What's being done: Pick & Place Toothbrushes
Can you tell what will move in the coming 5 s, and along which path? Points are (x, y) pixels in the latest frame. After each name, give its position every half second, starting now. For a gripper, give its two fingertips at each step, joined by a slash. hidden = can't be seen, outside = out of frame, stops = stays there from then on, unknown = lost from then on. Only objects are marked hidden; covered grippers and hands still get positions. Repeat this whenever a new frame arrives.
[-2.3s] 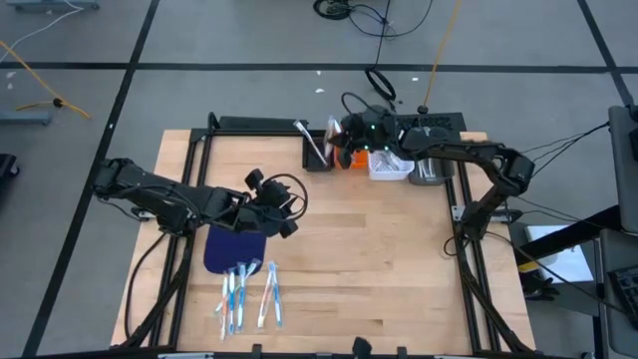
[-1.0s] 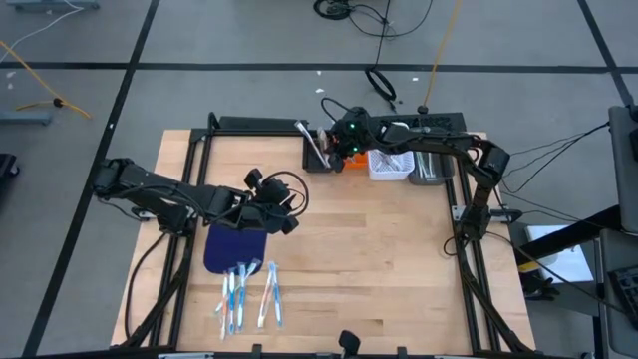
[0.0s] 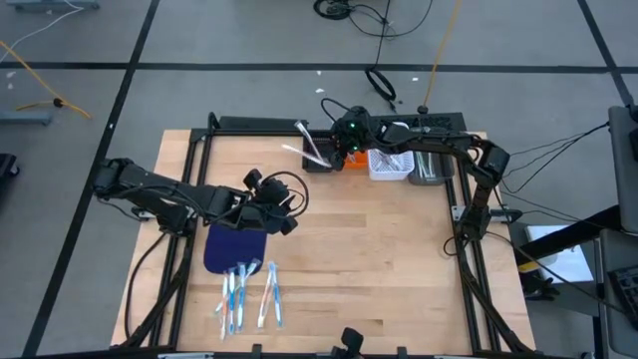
wrapped blue toothbrush: (231, 301) (231, 301) (231, 301) (231, 301) (234, 301) (245, 277) (256, 252) (271, 232) (286, 215) (298, 204) (308, 199)
robot's left gripper: (288, 186)/(295, 195) (272, 219)/(278, 228) (246, 261)/(254, 265) (238, 279)/(247, 282) (242, 279)/(248, 281) (246, 277)/(246, 277) (261, 239)/(261, 239) (274, 206)/(274, 206) (292, 194)/(292, 194) (307, 187)/(307, 187) (317, 189)/(317, 189)
robot's right gripper: (324, 150)/(328, 143) (315, 172)/(317, 165) (313, 199)/(313, 191) (316, 203)/(316, 196) (318, 204)/(318, 197) (318, 204)/(318, 197) (317, 205)/(317, 197) (303, 204)/(302, 196) (299, 212)/(297, 204) (304, 207)/(302, 199) (309, 196)/(308, 188)

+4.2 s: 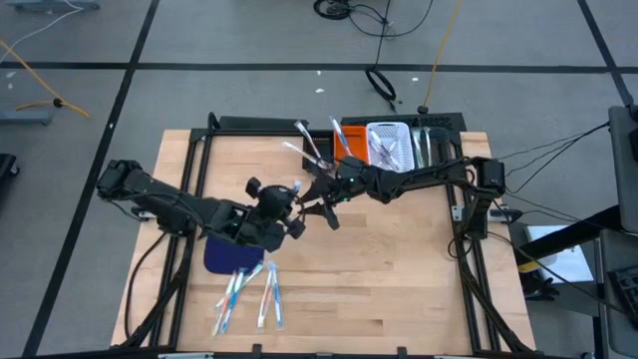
wrapped blue toothbrush: (292, 207) (302, 202) (312, 197) (315, 195) (327, 170) (351, 140) (359, 131) (359, 128) (359, 131) (356, 139) (346, 139)
robot's left gripper: (297, 190)/(297, 190) (314, 189)/(314, 189) (317, 189)/(317, 189) (316, 187)/(318, 191) (303, 195)/(307, 203) (296, 197)/(301, 204) stops
robot's right gripper: (298, 211)/(296, 203) (309, 204)/(307, 195) (309, 194)/(309, 190) (309, 195)/(309, 193) (322, 170)/(323, 169) (350, 136)/(350, 135) (359, 128)/(360, 127) (357, 125)/(358, 125) (357, 130)/(357, 129) (354, 138)/(354, 137) (355, 137)/(358, 134)

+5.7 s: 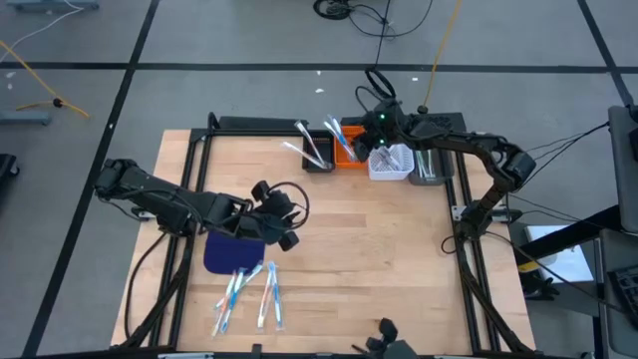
wrapped blue toothbrush: (276, 294) (276, 294) (276, 294) (276, 294) (277, 293) (277, 289) (274, 280) (273, 264) (285, 233) (299, 202) (307, 190)
wrapped orange toothbrush: (265, 297) (265, 297) (265, 297) (265, 297) (265, 294) (266, 289) (266, 286) (260, 283) stops
robot's left gripper: (296, 204)/(300, 211) (274, 229)/(278, 234) (270, 258)/(275, 262) (268, 266)/(273, 270) (270, 270)/(278, 274) (271, 265)/(280, 270) (278, 262)/(279, 262) (283, 253)/(283, 253) (293, 212)/(293, 213) (306, 187)/(306, 187) (312, 178)/(312, 178)
robot's right gripper: (349, 143)/(352, 139) (335, 162)/(337, 157) (332, 169)/(334, 164) (333, 169)/(334, 164) (333, 169)/(334, 164) (333, 169)/(334, 164) (334, 170)/(335, 165) (334, 170)/(335, 165) (330, 178)/(331, 172) (319, 188)/(318, 183) (313, 194)/(311, 188)

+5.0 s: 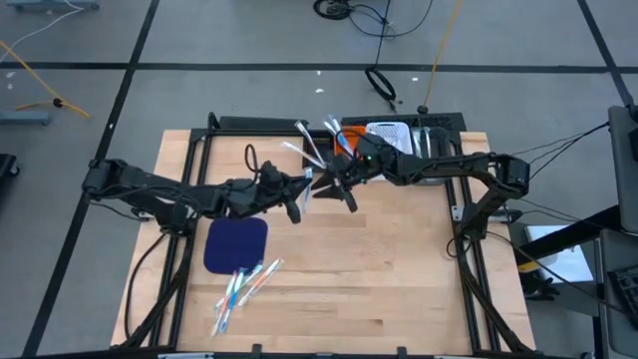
wrapped blue toothbrush: (307, 190) (309, 192) (311, 192) (316, 185) (333, 166) (350, 146) (358, 135) (352, 138) (346, 142) (343, 143) (341, 145)
robot's left gripper: (312, 178)/(312, 178) (315, 179)/(315, 179) (316, 180)/(317, 180) (308, 180)/(312, 188) (298, 195)/(301, 204) (295, 198)/(299, 206) (295, 198)/(299, 206) (295, 198)/(299, 206) (295, 198)/(299, 206) (286, 212)/(289, 219) (255, 250)/(261, 255)
robot's right gripper: (313, 194)/(311, 188) (311, 192)/(309, 185) (309, 191)/(309, 190) (314, 179)/(313, 178) (337, 139)/(337, 138) (357, 125)/(358, 124) (360, 131)/(360, 130) (358, 138)/(359, 137) (354, 138)/(358, 134) (348, 146)/(351, 140) (339, 162)/(341, 156)

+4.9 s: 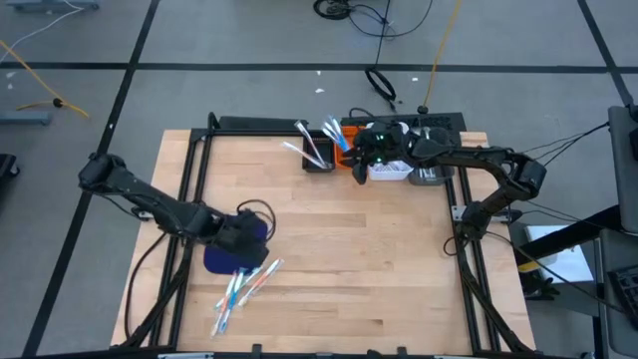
wrapped orange toothbrush: (225, 303) (225, 303) (225, 303) (225, 303) (233, 291) (253, 261) (289, 219) (308, 196) (311, 195) (314, 193) (316, 192)
robot's left gripper: (260, 241)/(265, 246) (240, 273)/(247, 277) (227, 275)/(234, 278) (228, 279)/(231, 280) (232, 277)/(232, 277) (259, 248)/(259, 248) (292, 207)/(292, 207) (307, 187)/(307, 187) (314, 183)/(314, 183) stops
robot's right gripper: (339, 161)/(342, 154) (339, 163)/(341, 156) (339, 163)/(341, 156) (339, 163)/(341, 157) (339, 163)/(341, 157) (339, 164)/(341, 158) (333, 177)/(334, 170) (319, 190)/(319, 182) (317, 196)/(317, 187) (318, 188)/(318, 180) (317, 199)/(316, 191)

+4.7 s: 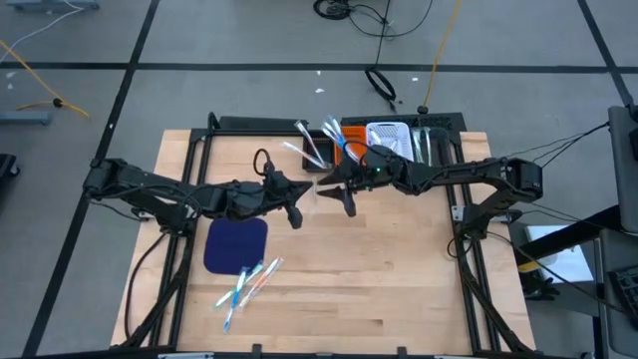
wrapped orange toothbrush: (315, 192) (317, 192) (319, 192) (321, 192) (323, 169) (326, 145) (326, 138) (325, 143) (323, 145) (319, 142) (313, 139)
robot's left gripper: (312, 183)/(312, 183) (312, 180)/(312, 180) (315, 185)/(315, 185) (320, 187)/(320, 187) (316, 187)/(318, 191) (315, 202)/(318, 211) (316, 205)/(319, 213) (315, 206)/(319, 214) (315, 206)/(319, 214) (315, 206)/(318, 214) (290, 220)/(294, 227)
robot's right gripper: (318, 191)/(317, 183) (316, 203)/(315, 195) (315, 196)/(314, 188) (316, 194)/(316, 193) (318, 182)/(318, 181) (325, 138)/(325, 137) (322, 130)/(323, 129) (321, 138)/(321, 137) (321, 140)/(323, 135) (320, 141)/(324, 134) (313, 169)/(315, 161)

